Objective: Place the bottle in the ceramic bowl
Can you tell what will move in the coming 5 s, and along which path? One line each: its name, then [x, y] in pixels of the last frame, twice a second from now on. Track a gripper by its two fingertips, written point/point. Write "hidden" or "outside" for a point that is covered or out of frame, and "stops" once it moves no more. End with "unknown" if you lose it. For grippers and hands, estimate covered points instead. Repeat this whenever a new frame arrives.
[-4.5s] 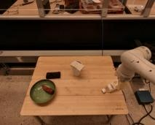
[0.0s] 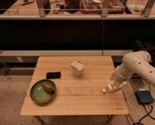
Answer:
robot's right gripper: [113, 86]/[110, 76] [116, 83]/[113, 73] [119, 91]/[111, 74] [118, 95]/[110, 79] [119, 94]/[111, 79] [119, 93]/[111, 77] [118, 91]/[110, 76] [117, 91]/[109, 76] [116, 92]/[108, 78] [116, 94]/[108, 79] [116, 94]/[108, 80]

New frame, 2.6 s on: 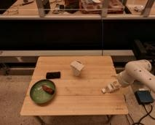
clear plastic bottle with white label: [115, 87] [115, 87] [115, 87] [115, 87] [115, 87] [115, 87] [114, 87] [112, 87] [111, 85] [112, 87] [110, 85]
robot's right gripper: [120, 93]/[112, 77] [118, 91]/[110, 76] [116, 91]/[109, 76] [116, 92]/[108, 78] [116, 94]/[108, 79] [116, 94]/[108, 80] [114, 92]/[109, 82] [112, 91]/[108, 83] [114, 86]/[109, 78] [116, 82]/[110, 73] [115, 82]/[109, 73]

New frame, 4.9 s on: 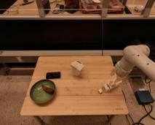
clear plastic bottle with white label: [110, 85] [110, 85] [110, 85] [110, 85] [110, 85] [110, 85] [110, 85] [107, 83] [107, 81] [108, 79] [108, 77]
robot's right gripper: [116, 82]/[110, 73] [119, 87]/[110, 72] [117, 88]/[108, 74] [115, 88]/[106, 75] [114, 88]/[105, 75] [113, 88]/[104, 76] [111, 88]/[103, 76] [110, 85]/[106, 79] [110, 83]/[107, 77] [108, 81]/[105, 76] [110, 79]/[106, 73]

